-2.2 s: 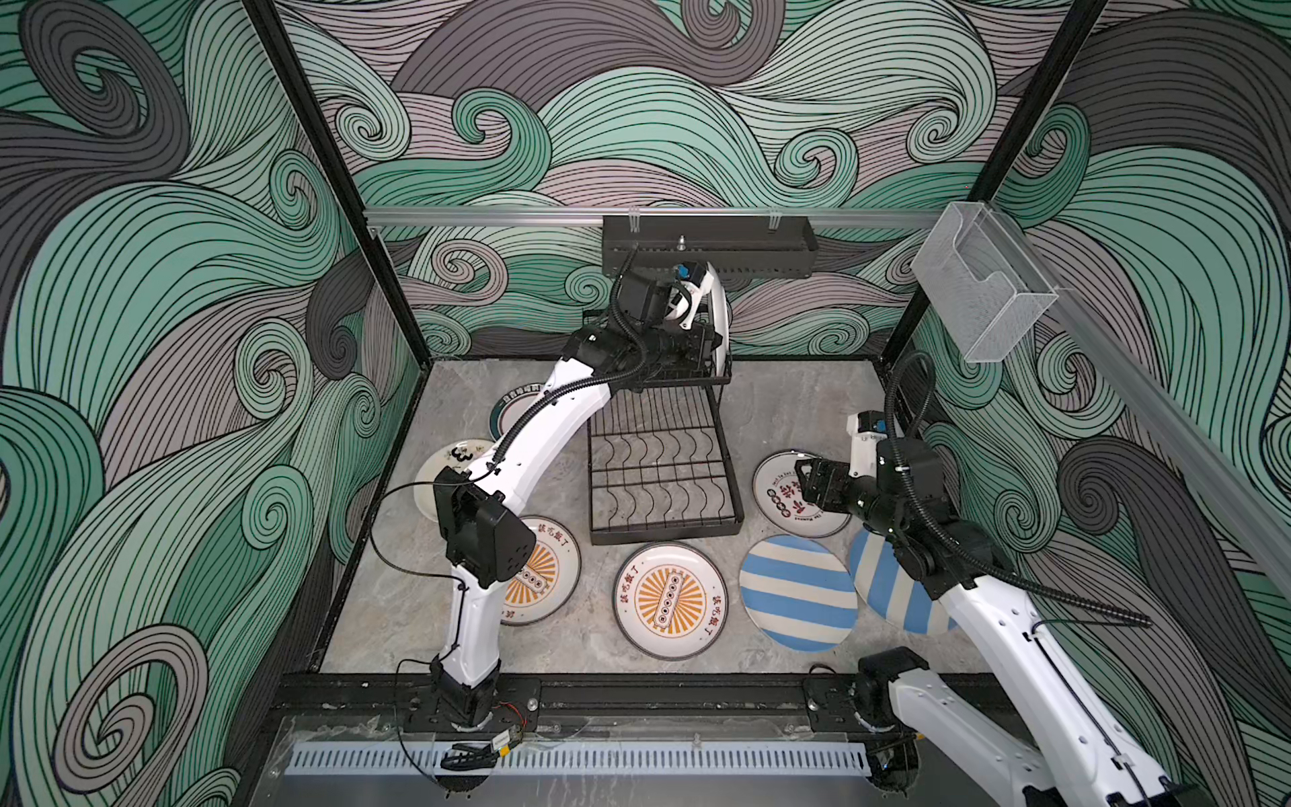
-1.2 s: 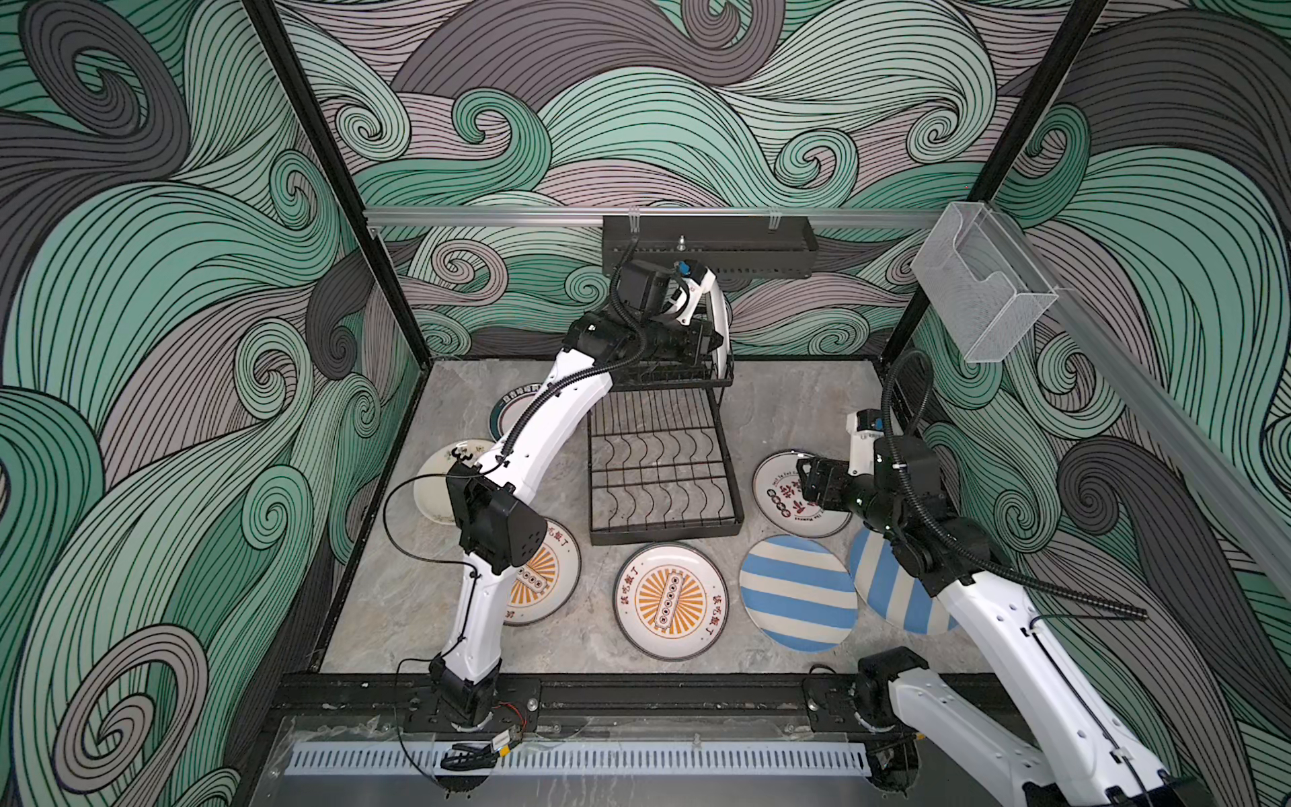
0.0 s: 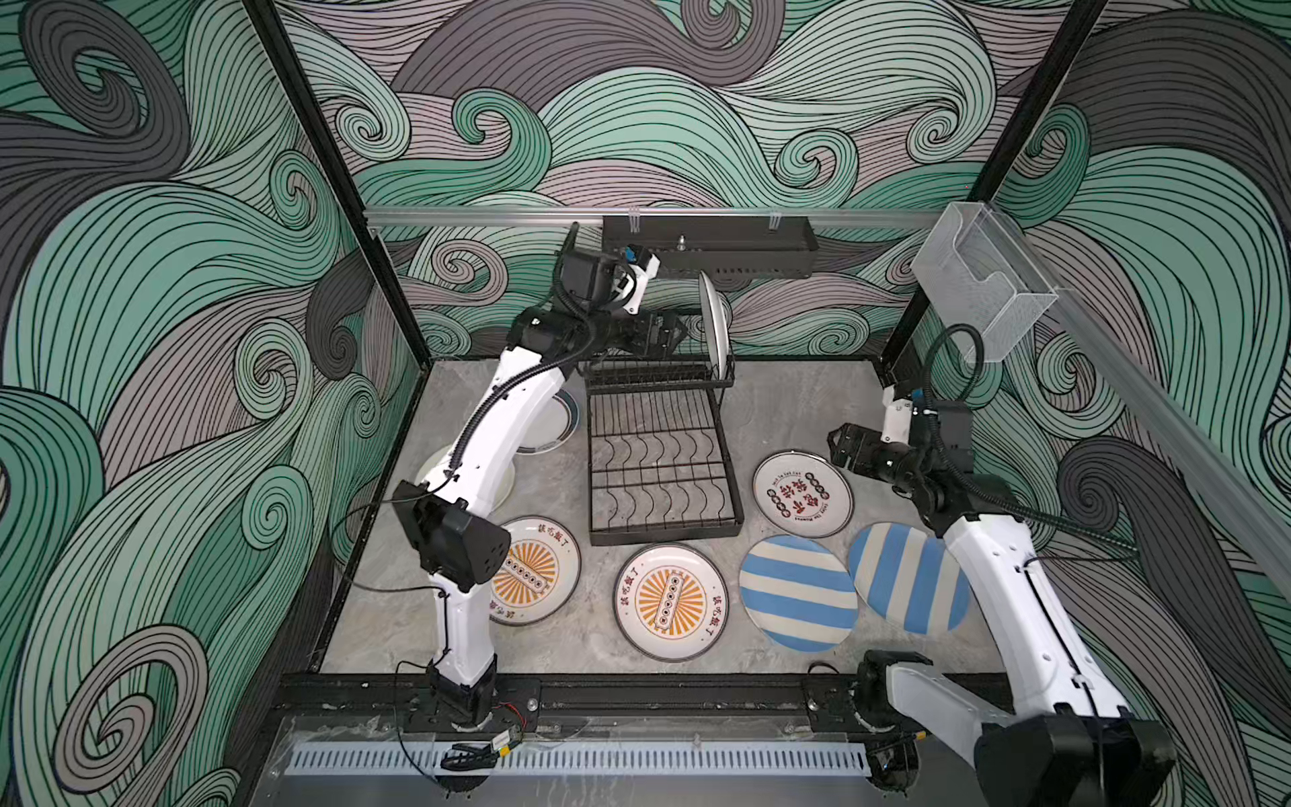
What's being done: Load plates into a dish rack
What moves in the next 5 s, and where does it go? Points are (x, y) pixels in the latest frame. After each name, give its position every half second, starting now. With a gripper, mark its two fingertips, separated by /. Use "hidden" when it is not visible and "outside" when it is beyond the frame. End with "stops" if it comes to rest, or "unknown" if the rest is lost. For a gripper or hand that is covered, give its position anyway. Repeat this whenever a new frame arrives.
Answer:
white plate with red characters: (803, 492) (803, 492) (803, 492) (803, 492) (803, 492) (798, 489) (796, 479) (795, 467) (774, 463) (759, 474) (738, 450)
robot's left gripper: (638, 318)/(684, 330) (543, 388)/(589, 384) (539, 433)/(583, 424) (545, 451)/(587, 440) (549, 463)/(590, 452) (551, 481)/(591, 469) (553, 489)/(592, 477) (554, 487)/(593, 475) (562, 480)/(600, 469) (577, 504)/(615, 495) (592, 506)/(629, 499)
robot's right gripper: (829, 437)/(875, 450) (836, 466)/(868, 489) (838, 484)/(864, 508) (835, 490)/(857, 511) (832, 498)/(851, 516) (832, 500)/(841, 510) (837, 494)/(839, 496) (851, 476)/(853, 478) (815, 481)/(816, 482) (820, 471)/(822, 472) (798, 450)/(800, 451)

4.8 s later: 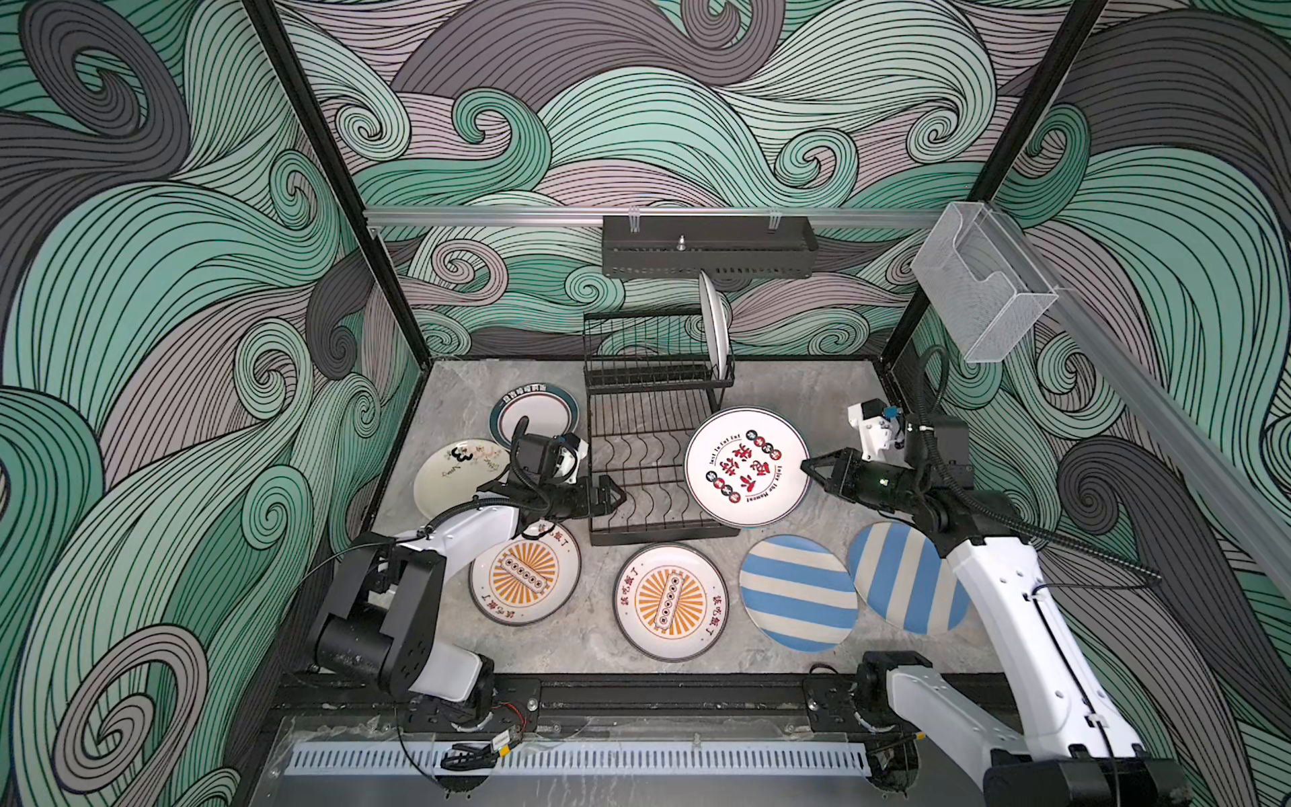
white plate with red characters: (748, 468) (722, 424) (700, 357) (703, 331) hidden hidden hidden (690, 329) hidden hidden hidden
robot's left gripper: (588, 504)/(626, 498) (597, 495)/(635, 490) (593, 489)/(632, 486) (580, 477)/(622, 475) (576, 487)/(618, 485) stops
robot's right gripper: (803, 465)/(804, 466) (779, 415)/(781, 415) (755, 344)/(757, 344) (749, 299)/(752, 299) (738, 298)/(741, 297) (698, 290)/(700, 289) (701, 297)/(702, 295) (716, 308)/(718, 307) (727, 313)/(729, 312) (722, 327)/(725, 326) (708, 342)/(726, 335)

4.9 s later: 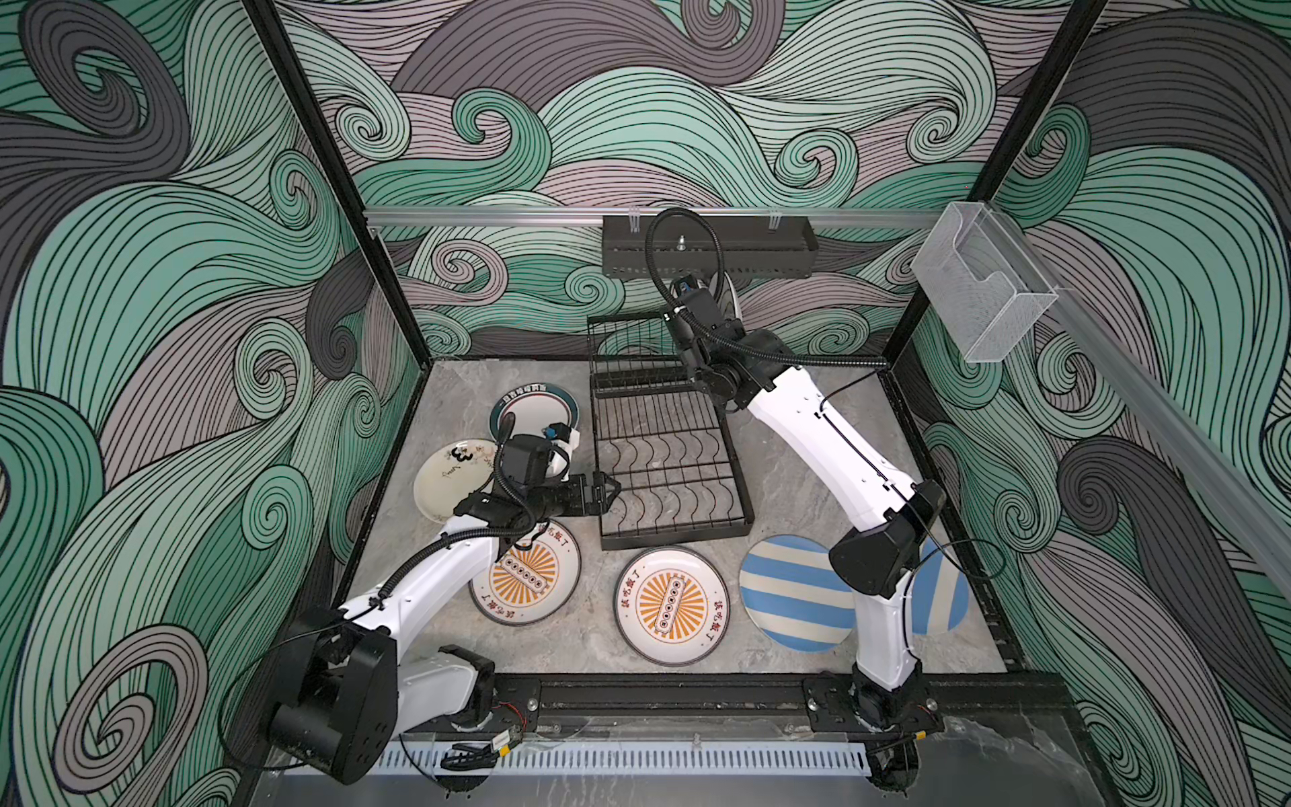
white plate with red characters: hidden hidden hidden hidden hidden (696, 325) (686, 327) (679, 327) (672, 327) (667, 330) (664, 338)
robot's left gripper: (579, 489)/(620, 488) (578, 491)/(619, 490) (578, 491)/(619, 490) (583, 491)/(623, 490) (574, 469)/(616, 468) (586, 372)/(630, 376) (636, 331)/(672, 334) (645, 323)/(682, 330) (578, 314)/(615, 328) (602, 321)/(617, 332) (598, 322)/(612, 330)
robot's right gripper: (710, 342)/(728, 335) (711, 339)/(719, 336) (727, 319)/(728, 318) (729, 316)/(731, 315) (728, 329)/(730, 328) (728, 331)/(730, 330) (731, 337)/(734, 336) (739, 327)/(741, 326) (729, 330)/(732, 330) (712, 339)/(714, 339) (711, 349)/(713, 348)

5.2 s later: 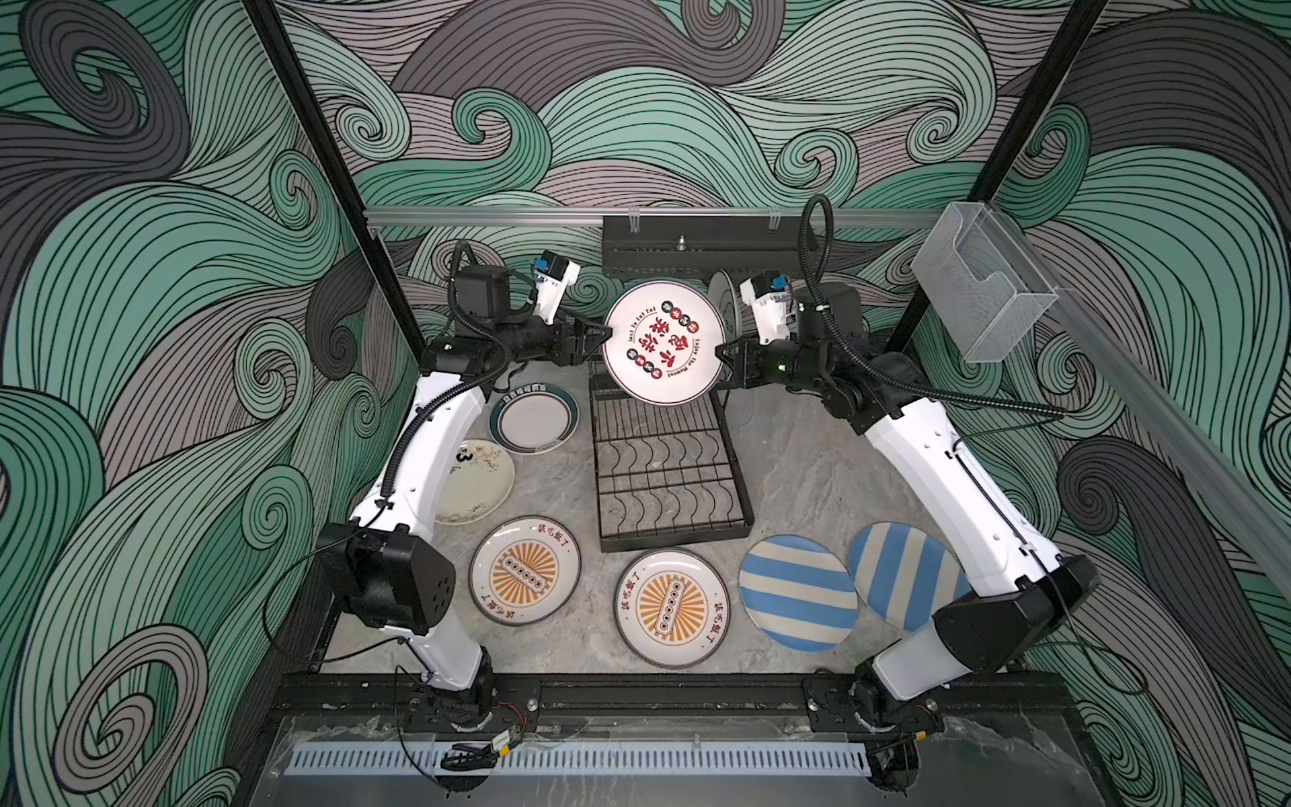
white plate with red characters: (664, 341) (664, 341) (661, 345) (658, 345) (664, 361) (667, 374) (671, 385) (676, 384) (717, 345) hidden hidden
robot's left gripper: (586, 319)/(610, 331) (603, 322)/(611, 327) (607, 330)/(609, 331) (614, 329)/(617, 332) (624, 341)/(625, 342) (626, 350)/(627, 352) (631, 359)/(632, 360) (629, 355)/(632, 359) (564, 327)/(607, 344) (554, 404)/(595, 398) (558, 450)/(595, 441)
robot's right gripper: (718, 350)/(719, 350) (719, 351)/(721, 351) (716, 357)/(717, 357) (712, 354)/(713, 354) (699, 352)/(718, 348) (712, 324)/(728, 313) (698, 349)/(707, 341) (702, 349)/(704, 348) (749, 316)/(752, 315) (740, 288)/(743, 286) (729, 293)/(732, 291)

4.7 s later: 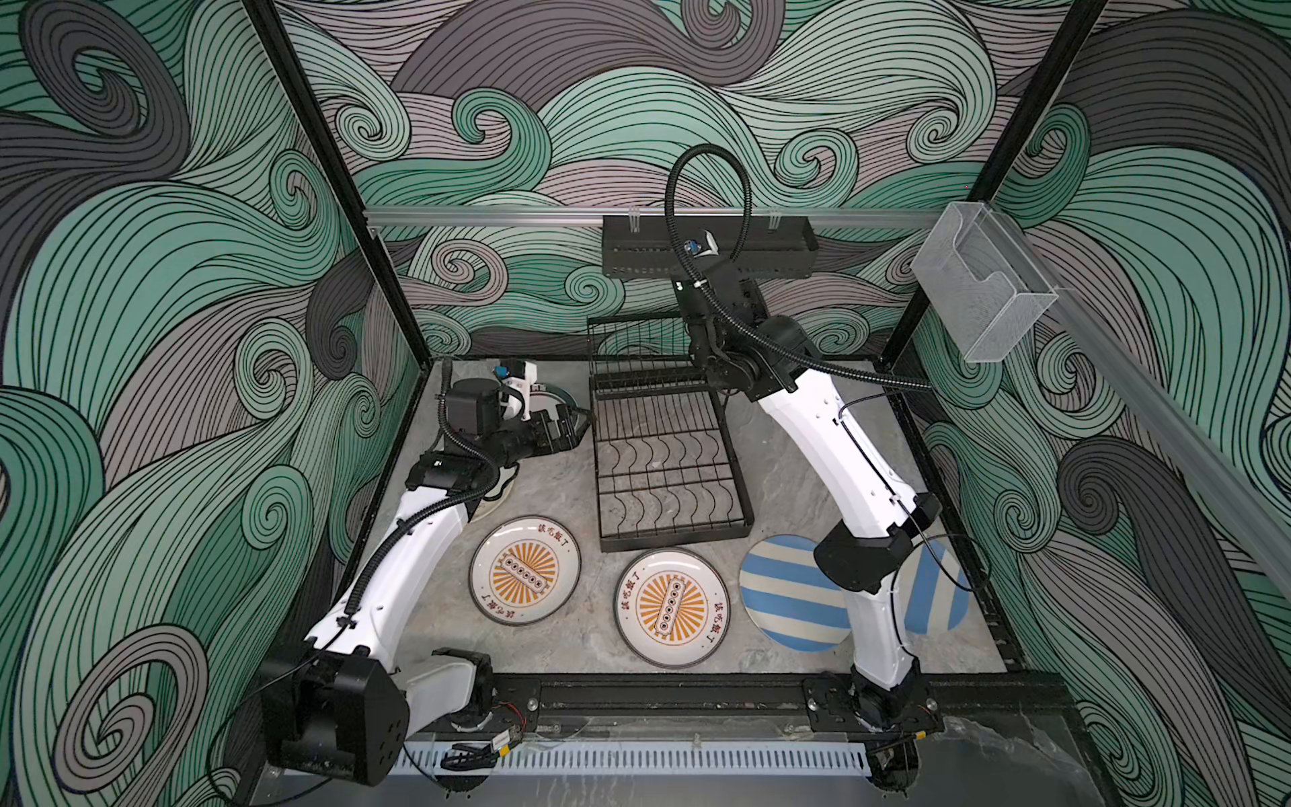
robot's left gripper: (554, 423)/(592, 415) (561, 451)/(598, 442) (561, 449)/(598, 441) (561, 450)/(598, 441) (560, 450)/(597, 441) (558, 449)/(596, 440) (555, 451)/(595, 444) (563, 479)/(601, 471) (571, 543)/(610, 537) (581, 579)/(619, 573) (594, 595)/(633, 591)
robot's right gripper: (735, 289)/(738, 288) (725, 299)/(727, 298) (725, 301)/(727, 300) (721, 305)/(724, 304) (725, 307)/(728, 306) (709, 313)/(733, 306) (760, 338)/(810, 324) (764, 550)/(794, 541) (734, 598)/(755, 593) (724, 614)/(743, 611) (712, 609)/(730, 606)

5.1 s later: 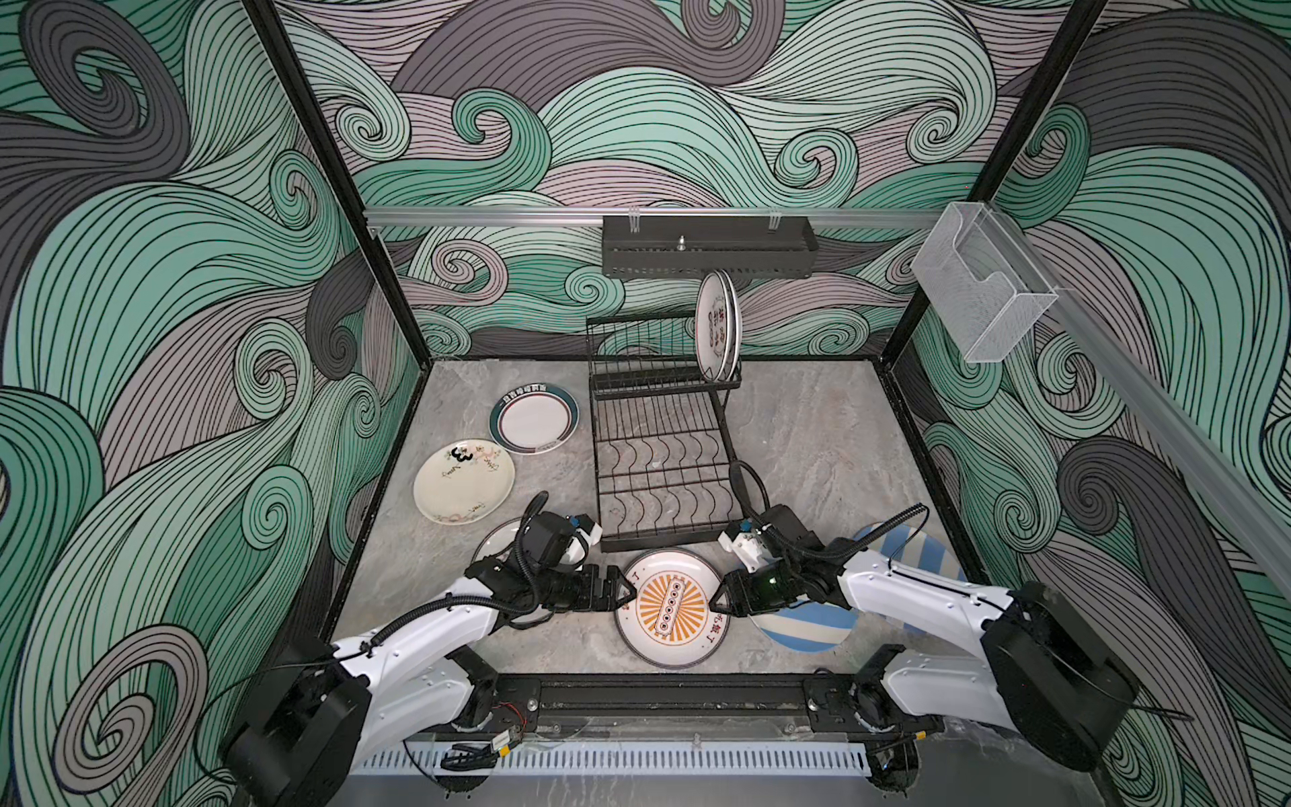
orange sunburst plate: (672, 607) (672, 607) (675, 605) (681, 595) (693, 568) (706, 492) (702, 374) (697, 325) hidden hidden hidden
robot's left gripper: (596, 597)/(636, 594) (623, 602)/(660, 607) (627, 600)/(665, 606) (631, 598)/(669, 604) (621, 564)/(663, 574) (574, 519)/(617, 516) (575, 504)/(617, 498) (585, 504)/(624, 499) stops
robot's right gripper: (710, 609)/(728, 607) (707, 609)/(721, 608) (712, 605)/(720, 606) (714, 595)/(716, 595) (738, 563)/(739, 563) (753, 490)/(755, 490) (761, 362)/(764, 362) (739, 314)/(742, 313) (738, 311)/(742, 310) (714, 325)/(717, 324) (719, 320)/(722, 319)

